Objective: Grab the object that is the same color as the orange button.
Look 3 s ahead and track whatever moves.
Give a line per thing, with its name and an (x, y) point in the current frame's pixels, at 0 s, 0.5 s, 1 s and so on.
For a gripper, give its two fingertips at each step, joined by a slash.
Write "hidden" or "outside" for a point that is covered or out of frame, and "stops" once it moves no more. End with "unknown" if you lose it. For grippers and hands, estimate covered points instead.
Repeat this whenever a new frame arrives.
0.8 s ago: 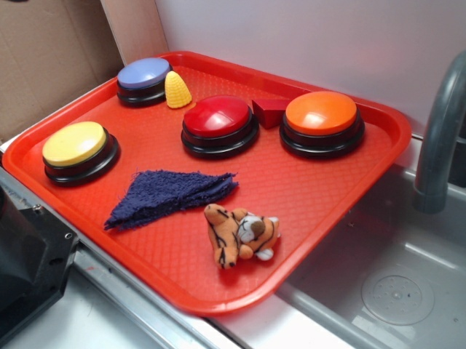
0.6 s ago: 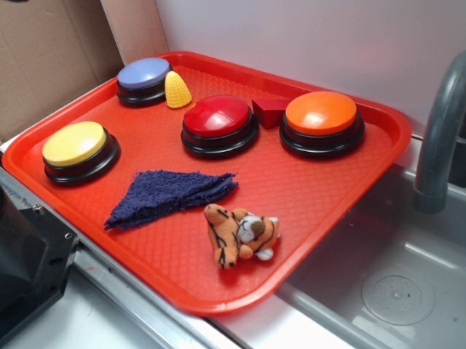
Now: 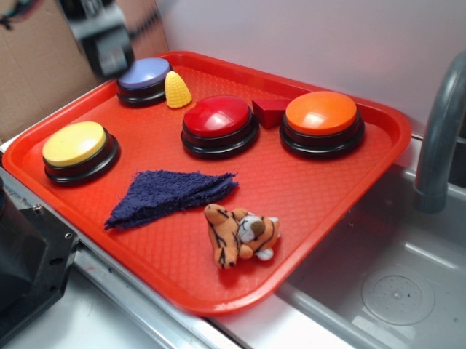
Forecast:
orange plush tiger: (240, 236) (240, 236) (240, 236) (249, 245) (240, 232) (216, 177) (202, 144)
robot's right gripper: (84, 32)/(107, 66) (165, 143)/(158, 198) (209, 213)/(211, 269) (241, 250)/(247, 305) (223, 249)/(230, 280) (223, 220)/(231, 235) (114, 113)/(123, 121)

